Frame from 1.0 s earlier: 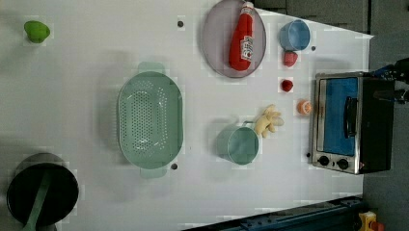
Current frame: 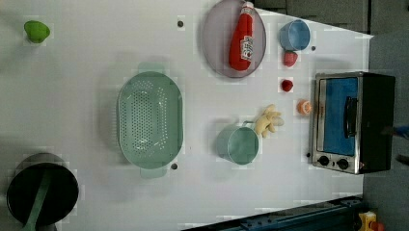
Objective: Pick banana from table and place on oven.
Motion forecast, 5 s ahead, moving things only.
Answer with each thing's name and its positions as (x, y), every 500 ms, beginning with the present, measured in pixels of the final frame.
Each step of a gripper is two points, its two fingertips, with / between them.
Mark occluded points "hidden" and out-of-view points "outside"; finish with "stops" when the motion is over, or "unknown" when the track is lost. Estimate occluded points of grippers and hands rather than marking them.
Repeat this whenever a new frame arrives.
peeled toy banana: (268, 121) (268, 121) (268, 121) (268, 121) (268, 121) (273, 115) (304, 112) (363, 103) (399, 102) (394, 115) (400, 121)
black robot gripper: (386, 129)/(382, 133) (345, 124)/(347, 132) (304, 119)/(313, 132) (264, 114)/(279, 131) (257, 120)/(267, 134) (261, 118)/(269, 126) (291, 116)/(300, 125) (350, 108)/(359, 119) (389, 105)/(398, 118) (384, 115)/(393, 126) (392, 122)/(400, 130)

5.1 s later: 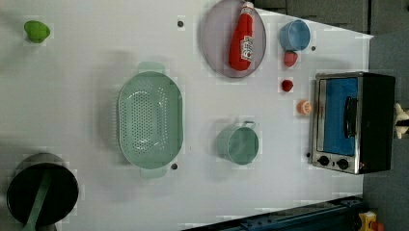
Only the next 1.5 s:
peeled toy banana: (403, 121) (389, 123) stops
black robot gripper: (395, 123)/(403, 131) (387, 124)/(393, 135) outside outside

